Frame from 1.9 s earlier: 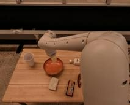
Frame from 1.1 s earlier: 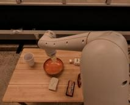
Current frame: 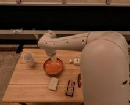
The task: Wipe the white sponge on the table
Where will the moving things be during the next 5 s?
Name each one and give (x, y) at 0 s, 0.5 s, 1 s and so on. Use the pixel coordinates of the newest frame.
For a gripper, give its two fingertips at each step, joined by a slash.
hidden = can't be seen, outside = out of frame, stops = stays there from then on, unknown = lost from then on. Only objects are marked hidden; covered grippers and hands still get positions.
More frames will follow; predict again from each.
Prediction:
white sponge: (54, 84) (54, 84) (54, 84) (54, 84) (54, 84) (54, 84) (53, 84) (53, 84) (53, 84) (51, 85) (49, 85)
robot's right gripper: (54, 63)/(48, 54) (54, 63)/(48, 54) (54, 66)/(47, 58) (53, 79)/(44, 71) (57, 85)/(47, 79) (58, 84)/(48, 79) (58, 84)/(47, 80) (56, 84)/(48, 81) (54, 83)/(52, 83) (51, 83)/(51, 83) (48, 84)/(47, 84)

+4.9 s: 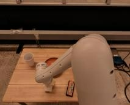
white sponge: (49, 85) (47, 85) (44, 84) (41, 83) (37, 82) (35, 82) (34, 84) (38, 84) (40, 84) (42, 83) (44, 83)
robot's right gripper: (49, 84)/(48, 84) (46, 85)/(45, 84) (44, 84)/(43, 83) (40, 82)/(39, 82) (36, 81)/(36, 81) (33, 81)/(33, 82) (33, 83)/(32, 83) (37, 84)/(36, 84) (40, 83)/(39, 83) (41, 83)/(41, 83) (44, 82)/(43, 82)

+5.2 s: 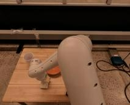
white sponge: (45, 83) (45, 83) (48, 78) (45, 79) (43, 80) (40, 80) (38, 80) (35, 81) (34, 82) (32, 83) (30, 83)
robot's right gripper: (45, 82)/(44, 82) (45, 82)/(44, 82) (47, 77)/(46, 77) (45, 78)/(44, 78) (42, 79)/(41, 79) (39, 79)/(38, 79) (36, 79)/(36, 79) (34, 81)/(34, 81) (33, 81)/(32, 81) (33, 82)/(28, 83) (37, 82)/(23, 84)

